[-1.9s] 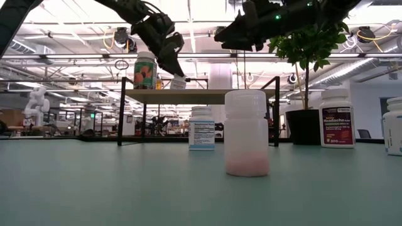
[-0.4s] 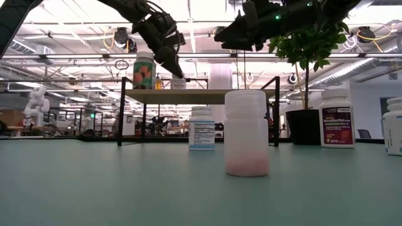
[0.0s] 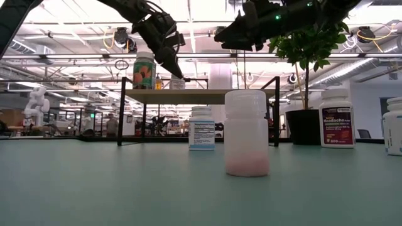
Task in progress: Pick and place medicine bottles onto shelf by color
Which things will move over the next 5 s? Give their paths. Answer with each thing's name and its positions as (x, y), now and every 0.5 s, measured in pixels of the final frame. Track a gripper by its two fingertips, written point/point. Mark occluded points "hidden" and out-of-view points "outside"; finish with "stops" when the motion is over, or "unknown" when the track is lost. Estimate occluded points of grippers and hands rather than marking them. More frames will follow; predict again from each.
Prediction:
robot's left gripper: (183, 78)/(182, 79) (184, 59)/(183, 59) (171, 33)/(169, 26) (186, 46)/(186, 41) (193, 66)/(193, 60) (173, 95)/(171, 93) (165, 111)/(167, 111) (162, 120)/(164, 122) (162, 120)/(164, 122) (168, 110)/(170, 111) (167, 111)/(169, 113)
robot's right gripper: (215, 39)/(222, 46) (215, 40)/(222, 46) (214, 29)/(215, 37) (231, 61)/(232, 69) (248, 62)/(249, 78) (233, 49)/(237, 64) (188, 64)/(194, 67) (173, 81)/(173, 81) (170, 85)/(170, 85) (175, 86)/(175, 86) (173, 83)/(173, 83)

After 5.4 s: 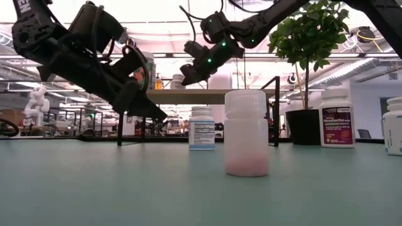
robot's left gripper: (165, 115)/(167, 117) (165, 115)/(167, 117) (165, 115)/(167, 116) (165, 115)/(167, 116) (165, 115)/(166, 116) (164, 114)/(165, 115) (164, 114)/(165, 114) (163, 113)/(164, 114) (167, 108)/(168, 109) stops
robot's right gripper: (184, 84)/(184, 84) (191, 87)/(191, 87) (187, 86)/(187, 86) (183, 91)/(183, 91) (181, 91)/(181, 91) (178, 65)/(178, 65) (174, 61)/(174, 61) (186, 55)/(186, 55) (211, 42)/(211, 42) (210, 29)/(210, 29) (214, 29)/(215, 32)

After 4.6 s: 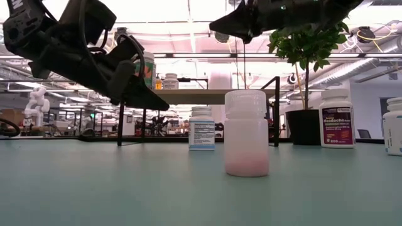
robot's left gripper: (167, 109)/(169, 108) (169, 107)/(166, 105) (183, 84)/(179, 77) (204, 66)/(203, 55) (203, 64)/(201, 51) (204, 61)/(202, 47) (208, 49)/(206, 30) (244, 53)/(251, 36) (287, 58)/(302, 45) (282, 67)/(297, 58) (281, 70)/(294, 61)
robot's right gripper: (210, 27)/(210, 27) (217, 31)/(219, 36) (233, 50)/(235, 56) (250, 55)/(249, 63) (257, 68)/(255, 73) (266, 65)/(261, 71) (262, 62)/(260, 68) (267, 41)/(263, 49) (271, 48)/(266, 55) (274, 59)/(268, 64) (287, 56)/(281, 61)

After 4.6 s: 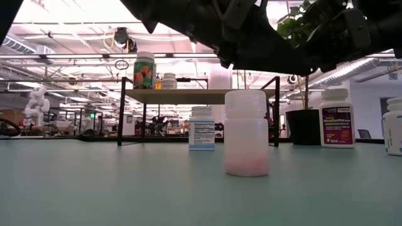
white headache medicine bottle with red label: (337, 119) (337, 119) (337, 119) (337, 119) (337, 119) (337, 119) (336, 119) (330, 119) (320, 119) (312, 119) (306, 119)
robot's left gripper: (281, 69)/(296, 59) (282, 69)/(294, 61) (290, 48)/(302, 38) (290, 64)/(304, 58) (288, 69)/(302, 63) (288, 71)/(301, 65) stops
robot's right gripper: (275, 62)/(270, 67) (291, 55)/(285, 60) (325, 74)/(315, 77) (355, 84)/(340, 91) (374, 98)/(361, 103) (388, 105)/(376, 107) (365, 104)/(363, 103) (339, 114)/(346, 111) (326, 130)/(340, 126) (309, 122)/(319, 115) (304, 119)/(312, 114)

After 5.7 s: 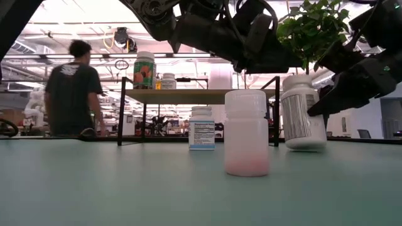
white headache medicine bottle with red label: (302, 113) (291, 109) (286, 114) (274, 105) (262, 96) (249, 88) (219, 82) (189, 76) (171, 73) stops
robot's left gripper: (288, 69)/(302, 64) (284, 74)/(299, 65) (287, 82)/(300, 75) (273, 98)/(292, 92) (278, 93)/(291, 88) (251, 63)/(262, 58) (200, 38)/(210, 36) (180, 59)/(190, 60) (174, 63)/(187, 64) (174, 53)/(188, 54) (187, 38)/(199, 35)
robot's right gripper: (309, 109)/(301, 113) (298, 114)/(289, 111) (293, 117)/(284, 111) (289, 113)/(280, 105) (290, 116)/(282, 109) (283, 84)/(281, 84) (287, 79)/(285, 82) (288, 81)/(285, 84) (288, 81)/(286, 84) (288, 80)/(286, 84) (292, 79)/(285, 84)

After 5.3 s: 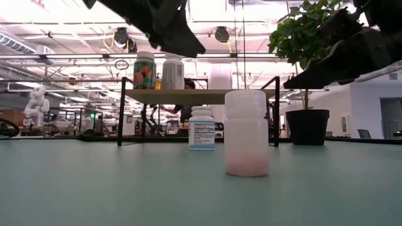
white bottle with blue-striped label: (202, 129) (202, 129) (201, 128) (189, 98) (173, 69) stops
robot's left gripper: (198, 55)/(205, 51) (209, 104)/(212, 104) (202, 117)/(205, 117) (191, 88)/(194, 86) (176, 61)/(180, 61) (171, 68)/(175, 67) (171, 68)/(176, 67) (169, 67)/(175, 69) (173, 62)/(178, 64) (172, 58)/(178, 60) (170, 46)/(178, 46)
robot's right gripper: (296, 77)/(285, 83) (293, 68)/(283, 77) (294, 70)/(284, 79) (295, 72)/(284, 81) (295, 72)/(284, 81) (295, 73)/(285, 81) (295, 73)/(285, 81) (295, 73)/(285, 81) (294, 69)/(284, 79) stops

